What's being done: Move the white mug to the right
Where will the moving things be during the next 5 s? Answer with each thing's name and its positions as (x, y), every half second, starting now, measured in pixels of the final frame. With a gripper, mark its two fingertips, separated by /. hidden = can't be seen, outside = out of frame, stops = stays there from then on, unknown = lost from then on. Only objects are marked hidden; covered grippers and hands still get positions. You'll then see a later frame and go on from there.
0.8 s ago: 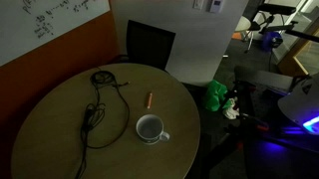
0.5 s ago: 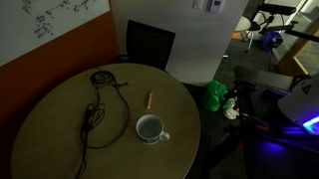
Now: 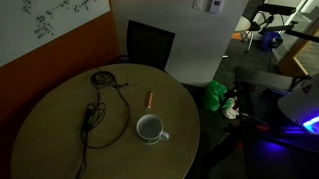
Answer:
white mug: (151, 129) (151, 129) (151, 129) (151, 129) (151, 129) (151, 129) (151, 129) (158, 132) (159, 131) (160, 123) (165, 116)
gripper: outside (182, 39)/(183, 48) (179, 49)/(182, 58) (179, 64)/(183, 76) (168, 91)/(170, 105) (159, 103)/(160, 116) (155, 112)/(156, 119) (157, 118)/(157, 119) (156, 118)/(156, 120) (157, 111)/(157, 112) (162, 103)/(163, 104)

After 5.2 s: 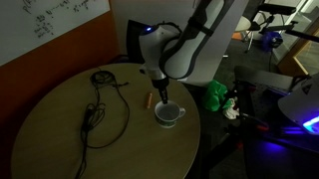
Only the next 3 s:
gripper: (165, 102)/(165, 103) (166, 102)/(167, 103) (167, 102)/(168, 103) (167, 102)/(167, 103) (162, 97)/(165, 105) (162, 86)/(167, 98) (164, 77)/(168, 90)

